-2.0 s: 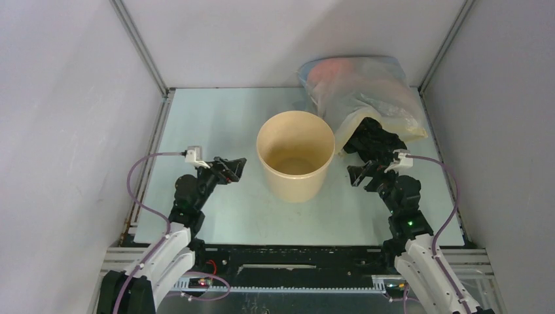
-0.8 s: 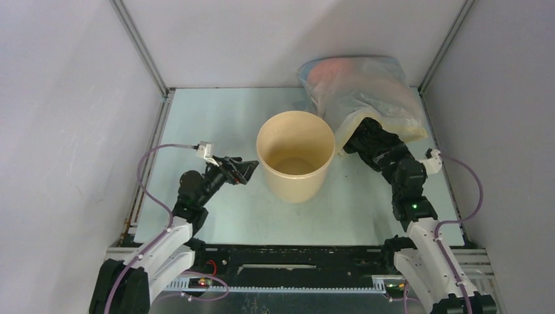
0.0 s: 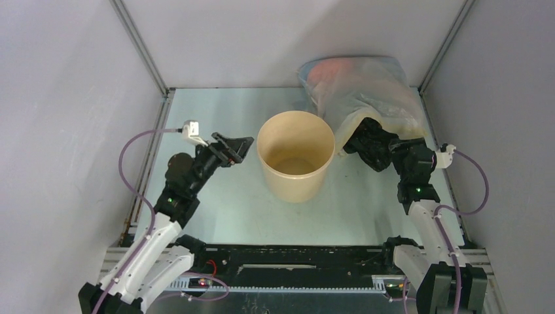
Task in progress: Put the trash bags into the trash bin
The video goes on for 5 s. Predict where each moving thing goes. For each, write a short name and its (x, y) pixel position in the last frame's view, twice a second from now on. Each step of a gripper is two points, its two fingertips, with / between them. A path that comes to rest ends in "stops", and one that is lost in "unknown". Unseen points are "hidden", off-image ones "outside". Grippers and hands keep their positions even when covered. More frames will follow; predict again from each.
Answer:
beige trash bin: (296, 156) (297, 156) (295, 156) (289, 154) (271, 129) (264, 121) stops
black trash bag: (374, 142) (375, 143) (381, 145) (389, 139) (336, 151) (295, 189) (288, 226) (286, 232) stops
robot's left gripper: (237, 141)/(252, 138) (244, 143)/(265, 137) (248, 147)/(267, 144) (253, 142)/(253, 142) (232, 120)/(232, 120) (229, 104)/(234, 102) (218, 110)/(243, 101) (244, 161)/(266, 162) (242, 192)/(261, 195) (251, 200)/(268, 204) (262, 198)/(278, 205)
robot's right gripper: (394, 140)/(399, 153) (393, 147)/(395, 152) (404, 128)/(404, 128) (403, 114)/(403, 114) (343, 139)/(343, 139) (304, 170)/(304, 170) (318, 187)/(339, 178) (310, 217)/(327, 206) (304, 234)/(314, 224) (311, 213)/(311, 213) (311, 201)/(327, 192)

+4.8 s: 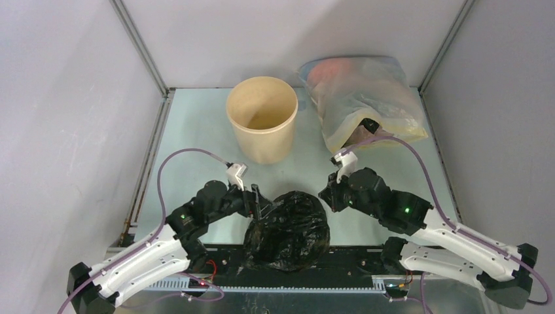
black trash bag: (287, 232) (287, 232) (287, 232) (287, 232) (293, 226) (299, 219) (298, 217) (291, 205) (277, 193) stops
robot's left gripper: (260, 198)/(276, 204) (262, 197)/(277, 205) (261, 198)/(277, 205) (260, 200)/(276, 207) (260, 192)/(277, 200) (280, 196)/(298, 213) (280, 197)/(287, 202) (271, 166)/(271, 166) (276, 174)/(276, 174) stops
robot's right gripper: (319, 194)/(319, 194) (308, 222)/(325, 208) (315, 235)/(332, 224) (324, 230)/(325, 229) (325, 195)/(325, 195) (321, 188)/(321, 188) (323, 186)/(323, 186) (314, 187)/(334, 178) (304, 196)/(304, 196) (275, 206)/(275, 206) (275, 203)/(275, 203)

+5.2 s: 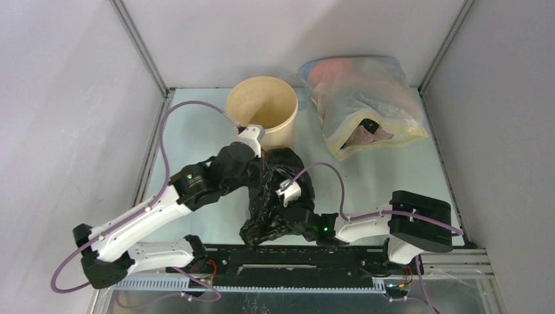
black trash bag: (276, 196) (275, 191) (290, 199) (293, 193) (307, 198) (338, 195) (340, 195) (318, 194) (319, 195) (342, 196) (331, 198)
robot's left gripper: (271, 172)/(271, 172) (263, 160)/(263, 160) (284, 174)/(284, 174) (293, 170)/(293, 170) (304, 177)/(304, 177) (302, 180)/(302, 180) (302, 196)/(302, 196) (312, 163)/(312, 163) (312, 171)/(312, 171) (309, 178)/(309, 178) (308, 184)/(308, 184)
robot's right gripper: (283, 200)/(283, 200) (293, 205)/(293, 205) (286, 197)/(286, 197) (284, 194)/(284, 194) (286, 187)/(286, 187) (331, 176)/(331, 176) (318, 184)/(318, 184) (309, 196)/(309, 196) (324, 189)/(324, 189) (328, 188)/(328, 188) (303, 203)/(303, 203)

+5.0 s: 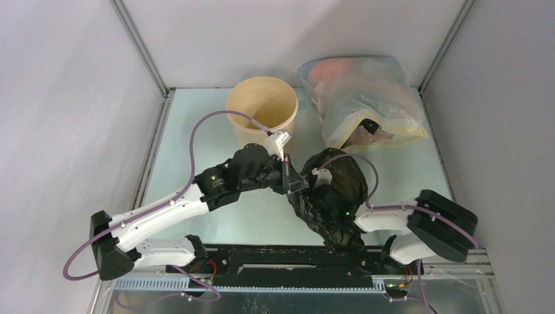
black trash bag: (331, 198) (325, 192) (330, 189) (326, 188) (323, 188) (333, 184) (317, 187) (314, 179) (322, 180) (327, 188) (313, 181)
robot's left gripper: (308, 184)/(308, 184) (315, 169)/(315, 169) (309, 158)/(309, 158) (310, 157)/(310, 157) (304, 149)/(304, 149) (297, 150)/(297, 150) (317, 157)/(317, 157) (293, 143)/(293, 143) (297, 149)/(297, 149) (293, 162)/(293, 162) (282, 149)/(282, 149)
robot's right gripper: (304, 202)/(304, 202) (294, 205)/(294, 205) (300, 201)/(300, 201) (293, 201)/(293, 201) (298, 205)/(298, 205) (310, 188)/(310, 188) (296, 200)/(296, 200) (301, 199)/(301, 199) (303, 189)/(303, 189) (347, 173)/(347, 173) (352, 157)/(375, 156)

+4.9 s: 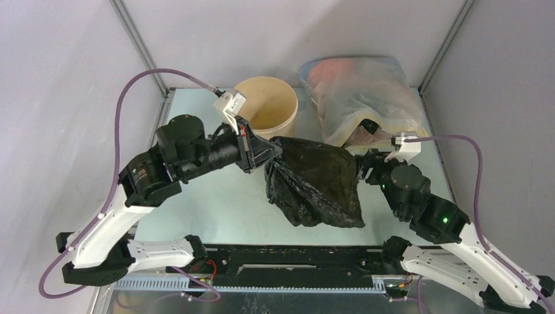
black trash bag: (314, 180) (302, 186) (300, 189) (301, 185) (299, 140) (258, 95) (262, 74) (243, 62) (248, 71) (252, 88) (263, 93)
robot's left gripper: (282, 149)/(282, 149) (282, 157)/(282, 157) (277, 161)/(277, 161) (270, 158)/(270, 158) (241, 109)/(241, 109) (177, 62)/(177, 62) (194, 42)/(194, 42) (173, 31)/(173, 31) (191, 48)/(191, 48) (190, 59)/(190, 59) (211, 66)/(211, 66)
robot's right gripper: (355, 155)/(375, 155) (333, 188)/(356, 181) (327, 187)/(346, 184) (338, 184)/(338, 184) (356, 131)/(356, 131) (329, 73)/(329, 73) (305, 43)/(305, 43) (289, 38)/(289, 38) (293, 56)/(293, 56) (298, 71)/(298, 71) (310, 63)/(310, 63)

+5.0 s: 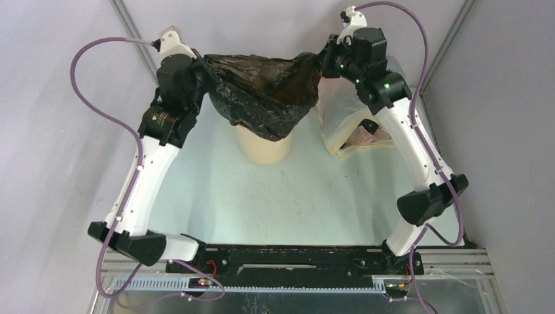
black trash bag: (264, 93) (264, 82) (262, 89) (262, 87) (259, 89) (247, 87) (250, 96) (264, 97) (263, 101) stops
robot's left gripper: (212, 66)/(212, 66) (211, 49)/(211, 49) (215, 61)/(215, 61) (213, 57)/(213, 57) (212, 60)/(212, 60) (204, 59)/(204, 59) (221, 73)/(221, 73) (236, 81)/(236, 81) (226, 88)/(226, 88) (222, 101)/(222, 101) (217, 113)/(217, 113)
robot's right gripper: (312, 61)/(312, 61) (315, 57)/(316, 57) (302, 67)/(324, 65) (300, 105)/(323, 106) (289, 102)/(290, 103) (264, 92)/(264, 92) (270, 112)/(270, 112) (293, 84)/(293, 84) (295, 105)/(300, 105) (303, 108)/(310, 108) (304, 122)/(309, 122)

